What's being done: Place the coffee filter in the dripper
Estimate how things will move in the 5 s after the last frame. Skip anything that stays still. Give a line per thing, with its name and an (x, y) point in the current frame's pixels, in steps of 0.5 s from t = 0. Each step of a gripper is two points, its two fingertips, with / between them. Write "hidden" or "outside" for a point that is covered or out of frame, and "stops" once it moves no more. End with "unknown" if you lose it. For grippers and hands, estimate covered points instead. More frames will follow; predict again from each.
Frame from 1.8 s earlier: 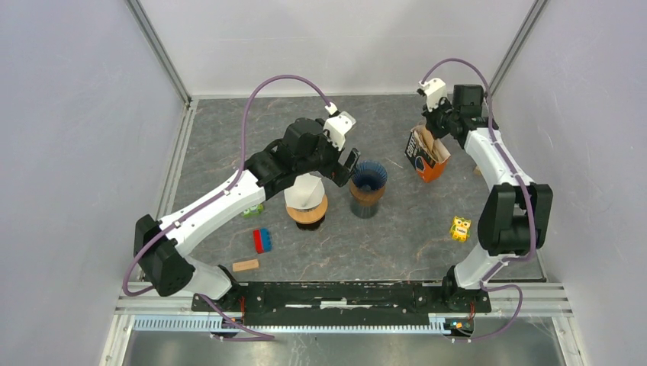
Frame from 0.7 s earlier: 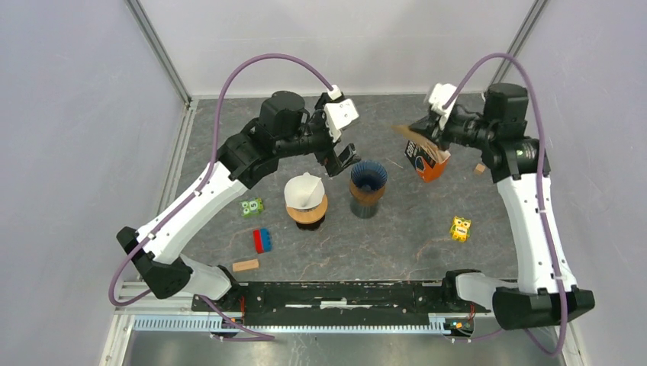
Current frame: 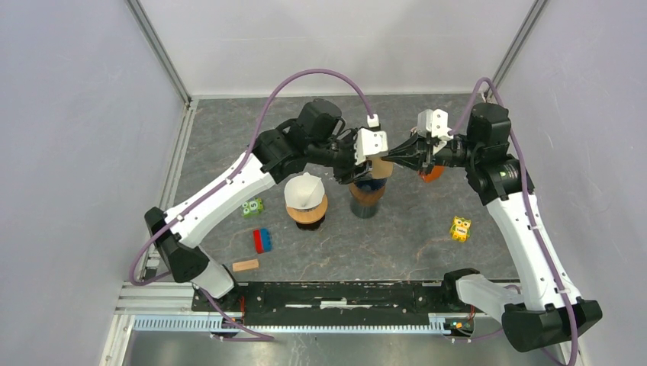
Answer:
brown paper coffee filter: (377, 167) (362, 168) (355, 181) (357, 178) (356, 179) (355, 180) (353, 192) stops
robot's left gripper: (371, 161)/(372, 178) (360, 174)/(360, 174) (353, 187)/(353, 187) (354, 183)/(354, 183) (353, 185)/(353, 185) (353, 188)/(353, 188) (351, 197)/(351, 197) (352, 194)/(352, 194) (352, 193)/(352, 193) (352, 193)/(352, 193) (349, 197)/(349, 197)
robot's right gripper: (382, 155)/(382, 155) (383, 170)/(385, 150) (375, 199)/(374, 189) (375, 198)/(374, 192) (376, 193)/(376, 188) (375, 190)/(375, 190) (376, 195)/(376, 194) (377, 208)/(376, 199) (374, 202)/(373, 197) (373, 200)/(373, 200) (374, 205)/(374, 205)

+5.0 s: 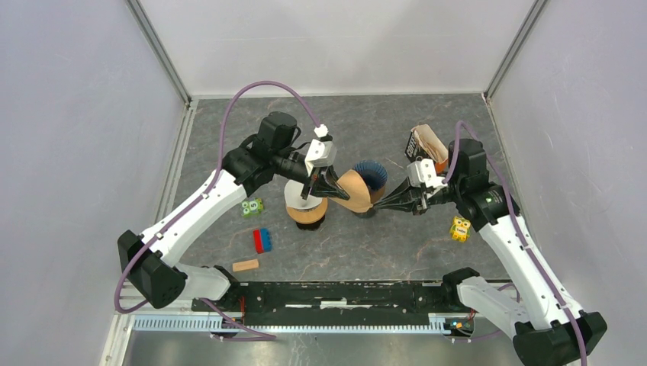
brown paper coffee filter: (353, 192) (353, 192) (353, 192) (353, 192) (353, 192) (353, 192) (354, 180) (356, 154) (364, 151) (374, 157) (373, 162)
robot's left gripper: (349, 197)/(349, 197) (351, 197)/(351, 197) (350, 197)/(350, 197) (350, 197)/(350, 197) (350, 197)/(350, 197) (350, 197)/(350, 197) (354, 172)/(353, 188) (342, 140)/(352, 161) (353, 153)/(359, 174) (360, 162)/(362, 175) (361, 165)/(362, 172)
robot's right gripper: (374, 205)/(374, 205) (374, 207)/(373, 200) (375, 207)/(374, 198) (372, 205)/(371, 199) (371, 206)/(371, 205) (370, 205)/(370, 205) (369, 201)/(369, 201) (365, 172)/(365, 172) (364, 160)/(364, 160) (363, 163)/(363, 163) (363, 166)/(363, 166)

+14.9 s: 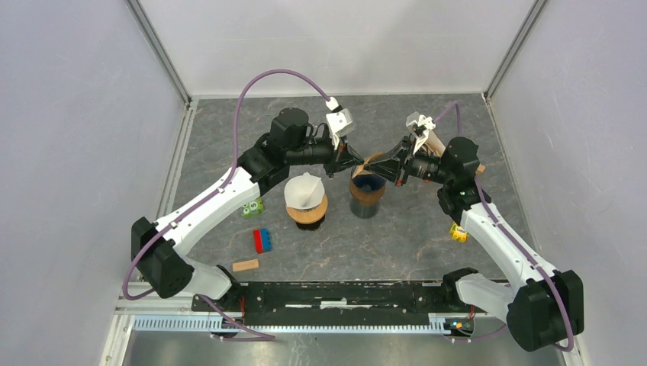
brown paper coffee filter: (371, 165) (375, 160) (378, 158) (378, 158) (379, 159) (380, 160) (380, 160) (381, 161) (381, 161) (381, 156) (380, 149)
robot's left gripper: (364, 161)/(364, 161) (359, 154)/(359, 154) (357, 146)/(357, 146) (362, 152)/(369, 164) (365, 160)/(372, 171) (364, 159)/(369, 167) (365, 161)/(368, 165) (367, 163)/(369, 167) (372, 165)/(372, 165) (370, 164)/(370, 164) (365, 156)/(365, 156)

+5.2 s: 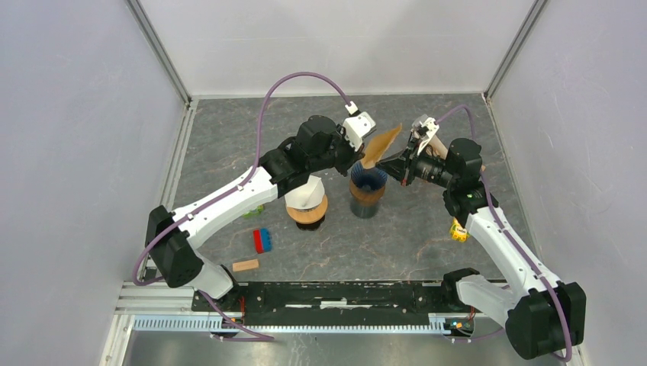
brown paper coffee filter: (379, 147) (380, 147) (351, 168) (333, 183) (329, 187) stops
robot's left gripper: (365, 155)/(365, 155) (365, 155)/(365, 155) (367, 157)/(367, 157) (361, 158)/(361, 158) (315, 122)/(332, 137) (326, 147)/(340, 161) (332, 164)/(343, 177) (335, 169)/(342, 178) (337, 171)/(341, 176) (339, 174)/(339, 174) (330, 161)/(339, 173)
robot's right gripper: (377, 163)/(377, 163) (380, 163)/(380, 163) (379, 165)/(384, 160) (380, 168)/(387, 158) (384, 175)/(394, 157) (385, 181)/(395, 162) (388, 183)/(398, 164) stops

